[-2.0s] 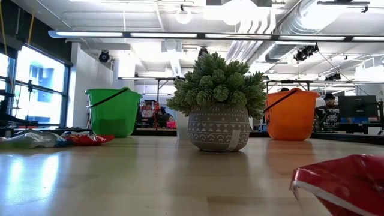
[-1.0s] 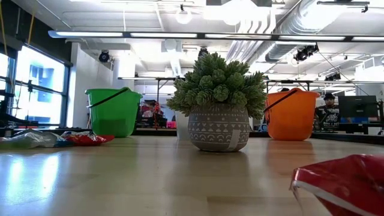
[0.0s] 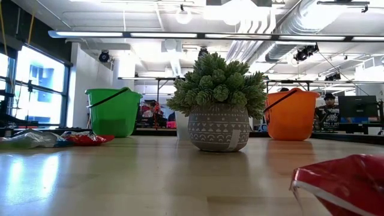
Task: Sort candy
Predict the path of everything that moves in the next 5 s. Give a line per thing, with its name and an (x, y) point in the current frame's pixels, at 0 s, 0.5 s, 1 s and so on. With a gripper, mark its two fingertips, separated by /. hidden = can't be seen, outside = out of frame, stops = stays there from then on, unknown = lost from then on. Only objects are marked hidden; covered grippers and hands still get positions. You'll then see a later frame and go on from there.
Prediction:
small red candy packet: hidden (121, 31) (117, 63) (124, 78) hidden hidden hidden hidden hidden hidden hidden
torn red candy packet: (351, 185) (351, 185) (351, 185) (351, 185) (351, 185) (351, 185) (351, 185) (351, 185) (350, 183) (355, 176) (360, 169)
robot's left gripper: outside (113, 21)/(113, 21) (117, 62)/(117, 62) (123, 75)/(123, 74) (109, 83)/(112, 82) (104, 30)/(104, 23) (85, 2)/outside outside outside outside outside

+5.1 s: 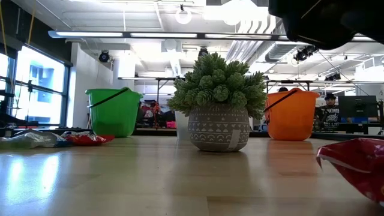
torn red candy packet: (361, 167) (309, 38) hidden hidden hidden hidden hidden hidden hidden hidden (122, 40)
robot's left gripper: outside outside outside outside outside outside outside outside outside outside (121, 36)/(121, 36)
robot's right gripper: outside (307, 23)/(307, 23) outside outside outside outside outside outside outside outside outside

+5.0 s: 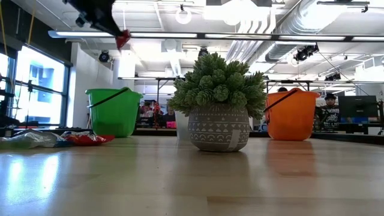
torn red candy packet: (122, 40) (120, 67) hidden hidden hidden hidden hidden hidden hidden hidden hidden
flat red candy packet: (89, 140) (89, 140) (89, 140) (89, 140) (89, 140) (89, 140) (89, 140) (89, 140) (89, 140) (94, 140) (98, 140)
robot's left gripper: (121, 36)/(121, 36) (122, 60)/(124, 60) outside (39, 39)/(35, 33) (81, 70)/(78, 66) (113, 64)/(111, 59) (104, 81)/(103, 76) (99, 104)/(94, 103) (91, 131)/(87, 131) (87, 151)/(82, 151) (93, 152)/(90, 152)
robot's right gripper: outside outside outside outside outside outside (294, 19)/(298, 26) (290, 49)/(294, 57) (288, 55)/(292, 63) stops

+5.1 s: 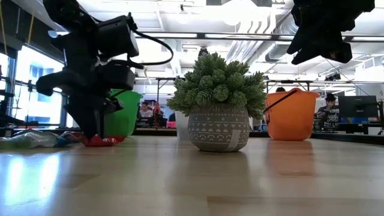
flat red candy packet: (99, 140) (104, 113) hidden hidden hidden hidden hidden hidden hidden hidden hidden
blue and silver candy packet: (46, 139) (46, 139) (46, 139) (46, 139) (46, 139) (46, 139) (46, 139) (46, 139) (49, 139) (67, 128) (153, 63)
robot's left gripper: (93, 152)/(91, 152) (110, 113)/(110, 113) (132, 53)/(132, 53) (119, 50)/(120, 51) (101, 56)/(102, 52) (35, 73)/(33, 69) (44, 102)/(39, 100) (33, 114)/(27, 112) (38, 146)/(30, 149) (51, 128)/(50, 128) (161, 49)/(161, 49)
robot's right gripper: (288, 54)/(293, 63) (289, 54)/(293, 63) (289, 55)/(293, 63) (288, 55)/(292, 63) (285, 55)/(290, 63) (288, 56)/(292, 64) (296, 63)/(300, 71) stops

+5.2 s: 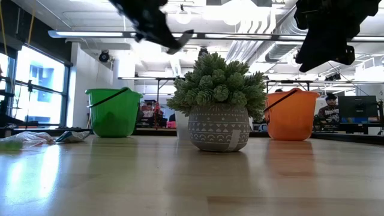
blue and silver candy packet: (181, 42) (190, 53) hidden hidden hidden hidden hidden hidden hidden hidden hidden
blue and white candy packet: (74, 137) (74, 137) (74, 137) (74, 137) (74, 137) (75, 137) (83, 135) (95, 131) (120, 113) (179, 55) hidden
robot's left gripper: (178, 48)/(179, 48) (193, 75)/(194, 75) (195, 73)/(197, 72) (119, 87)/(117, 84) (83, 114)/(86, 115) (65, 129)/(70, 130) (77, 135)/(82, 135) (80, 147)/(85, 146) (131, 100)/(131, 99) (193, 24)/(193, 24) (204, 65)/(205, 65)
robot's right gripper: (297, 63)/(301, 71) (294, 65)/(297, 72) (290, 69)/(294, 76) (295, 69)/(299, 76) (308, 63)/(311, 71) (309, 63)/(312, 71) (308, 63)/(311, 71) (306, 63)/(310, 71) (303, 63)/(307, 71) (301, 63)/(305, 71) (298, 63)/(302, 71)

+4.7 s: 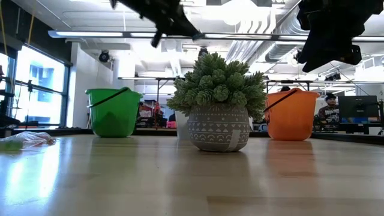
robot's left gripper: (198, 36)/(198, 36) (204, 71)/(206, 70) (177, 59)/(179, 54) (33, 61)/(26, 52) outside outside outside outside outside outside (47, 83)/(47, 82)
robot's right gripper: (300, 63)/(304, 71) (297, 64)/(301, 71) (301, 72)/(306, 78) (303, 72)/(308, 79) (304, 72)/(308, 79) (304, 72)/(309, 79) (312, 72)/(317, 79) (312, 72)/(318, 79) (312, 72)/(318, 79) (311, 72)/(317, 79) (307, 73)/(313, 80)

